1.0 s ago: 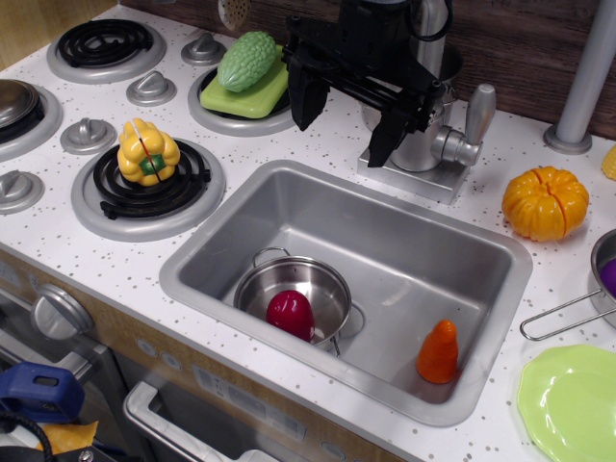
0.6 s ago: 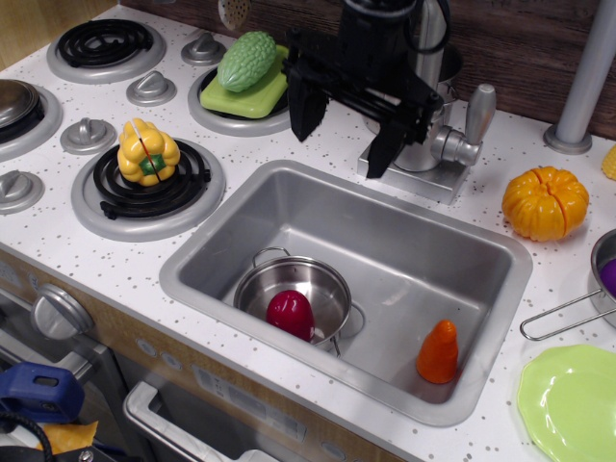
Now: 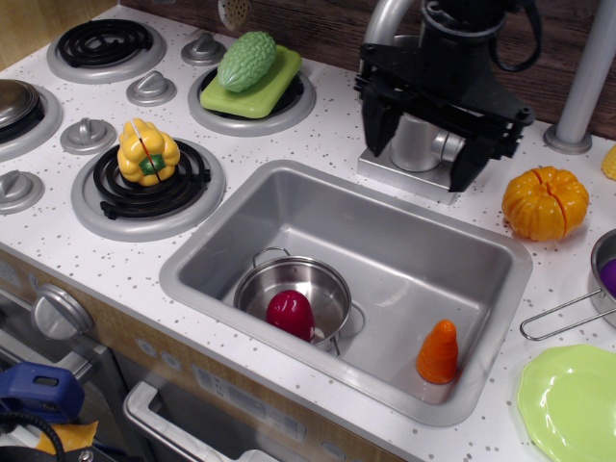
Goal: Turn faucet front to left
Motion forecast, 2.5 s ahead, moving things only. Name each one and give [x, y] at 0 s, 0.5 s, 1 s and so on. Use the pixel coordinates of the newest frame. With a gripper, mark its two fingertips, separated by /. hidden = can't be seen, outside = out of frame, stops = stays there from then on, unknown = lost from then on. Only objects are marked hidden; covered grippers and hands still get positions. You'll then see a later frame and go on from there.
silver curved faucet spout: [404, 46] [404, 46] [402, 45] [399, 42] [396, 38] [393, 34]
black robot gripper: [375, 156]/[453, 192] [405, 141]/[480, 177] [391, 126]/[459, 162] [370, 111]/[432, 146] [349, 95]/[406, 131] [328, 80]/[379, 116]

